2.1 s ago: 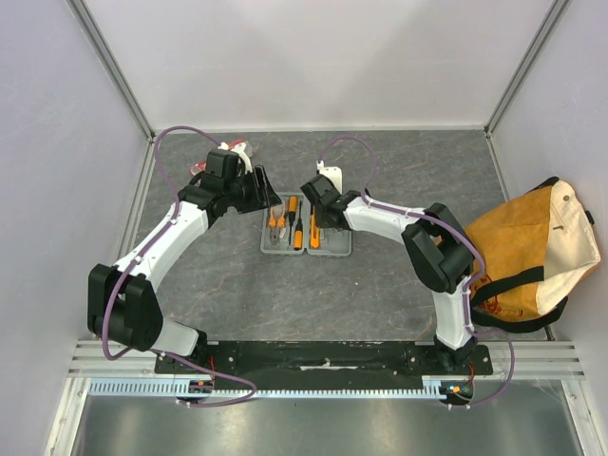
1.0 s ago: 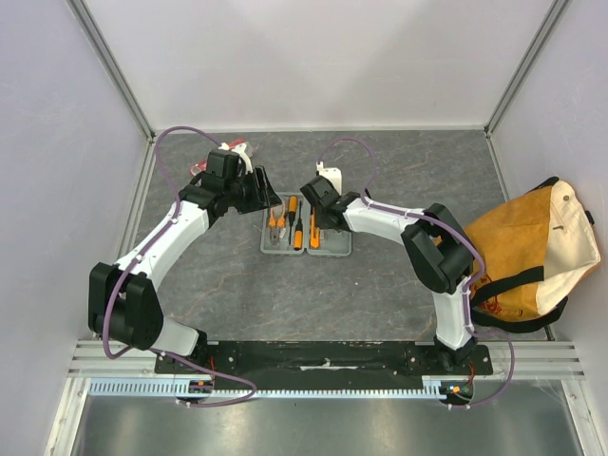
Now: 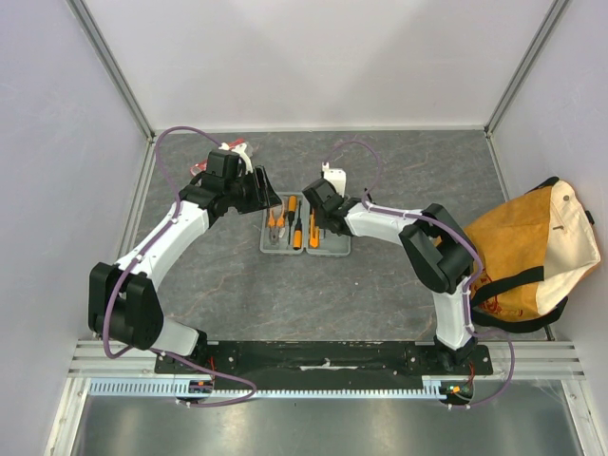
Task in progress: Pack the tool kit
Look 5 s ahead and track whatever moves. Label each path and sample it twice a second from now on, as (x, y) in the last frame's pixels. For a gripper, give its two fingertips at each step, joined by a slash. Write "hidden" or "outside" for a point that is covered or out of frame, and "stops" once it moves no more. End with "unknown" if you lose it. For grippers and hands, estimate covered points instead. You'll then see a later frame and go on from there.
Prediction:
robot's right gripper: (325, 221)/(325, 221) (324, 209)/(328, 210) (359, 179)/(386, 179) (368, 210)/(395, 205) (363, 218)/(389, 211) (362, 223)/(384, 215) (361, 219)/(380, 216) (363, 222)/(391, 224) (360, 219)/(387, 216) (361, 218)/(380, 217) (355, 202)/(375, 201)

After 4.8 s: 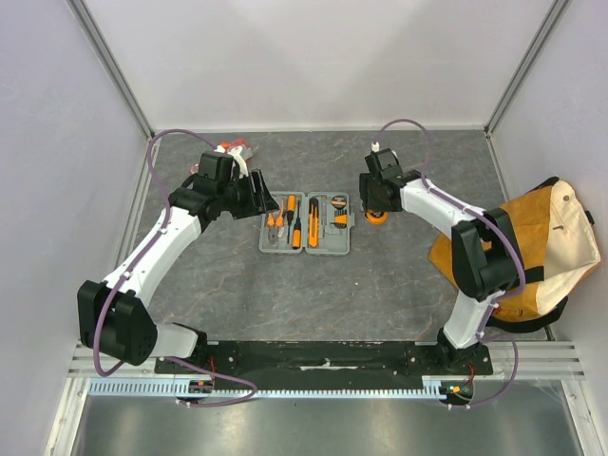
orange tape measure: (376, 215) (340, 225) (336, 240) (336, 242) hidden (336, 243) stops
robot's left gripper: (261, 211)/(278, 207) (259, 212)/(276, 208) (258, 215)/(275, 211) (257, 216)/(274, 212) (257, 217)/(274, 213) (258, 224)/(275, 220) (259, 235)/(274, 230) (259, 240)/(272, 236) (260, 242)/(272, 238) stops
robot's right gripper: (364, 209)/(385, 209) (323, 216)/(344, 214) (325, 235)/(346, 234) (324, 234)/(345, 234) (326, 236)/(346, 236) (325, 236)/(350, 236) (325, 239)/(345, 234) (326, 237)/(343, 232) (326, 239)/(348, 233) (322, 233)/(344, 227) (328, 236)/(342, 232)

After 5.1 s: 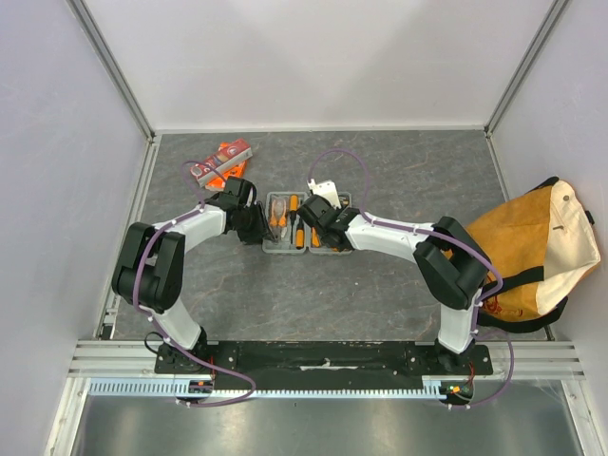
robot's left gripper: (264, 241)/(273, 238) (265, 242)/(274, 239) (265, 242)/(274, 239) (260, 228)/(272, 224) (259, 229)/(271, 225) (243, 213)/(256, 208) (203, 193)/(220, 184) (222, 192)/(244, 181) (212, 185)/(237, 171) (205, 203)/(225, 185) (259, 225)/(274, 212)
robot's right gripper: (329, 235)/(342, 232) (332, 236)/(340, 234) (330, 238)/(346, 234) (339, 241)/(345, 240) (339, 235)/(344, 235) (321, 190)/(341, 189) (270, 224)/(281, 219) (261, 254)/(273, 245) (267, 250)/(269, 248) (276, 250)/(276, 250) (269, 248)/(269, 248)

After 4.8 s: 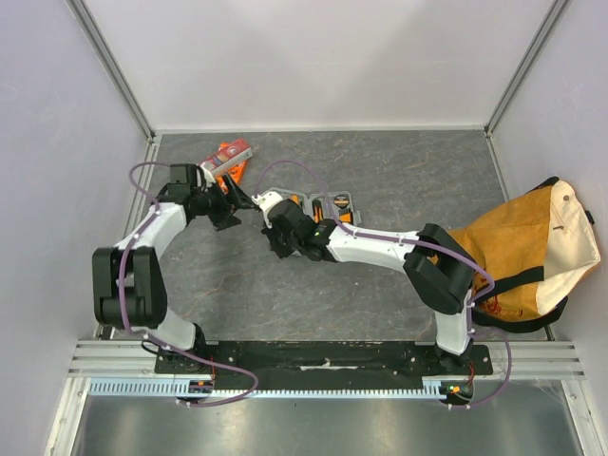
grey plastic tool case: (314, 222) (309, 224) (306, 223) (294, 217) (287, 215) (287, 216) (292, 217) (297, 219) stops
robot's left gripper: (242, 220)/(258, 206) (268, 223)/(278, 215) (270, 220)/(275, 216) (258, 205)/(265, 202) (251, 203)/(259, 201) (255, 201)/(263, 199) (266, 200)/(276, 199) (284, 208)/(304, 208) (273, 212)/(295, 210) (273, 229)/(294, 227) (278, 229)/(294, 228)
robot's right gripper: (273, 246)/(273, 246) (267, 250)/(267, 250) (266, 249)/(276, 241) (317, 196)/(334, 196) (332, 227)/(344, 227) (322, 236)/(332, 236) (321, 236)/(331, 236) (324, 234)/(334, 235) (324, 226)/(350, 228) (311, 219)/(335, 221) (310, 220)/(322, 221)

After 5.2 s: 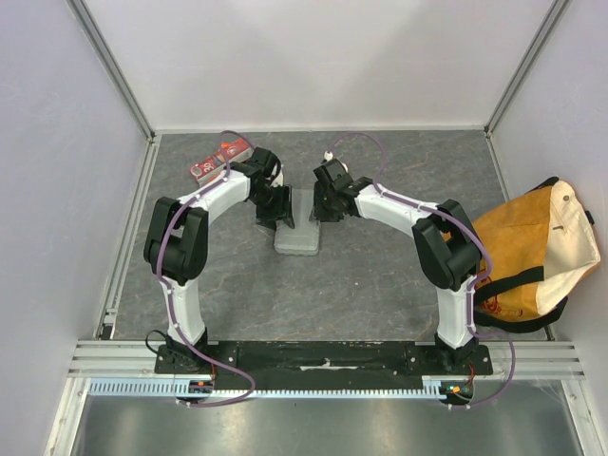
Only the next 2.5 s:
grey plastic tool case: (298, 221) (298, 221) (318, 216) stops
robot's left gripper: (278, 230)/(294, 228) (279, 230)/(292, 227) (297, 230)/(310, 226) (268, 187)/(294, 182) (202, 210)/(234, 208) (184, 229)/(218, 226)
robot's right gripper: (312, 220)/(319, 221) (315, 220)/(317, 220) (330, 206)/(336, 206) (357, 162)/(384, 167) (425, 167)/(463, 181) (459, 159)/(500, 176)

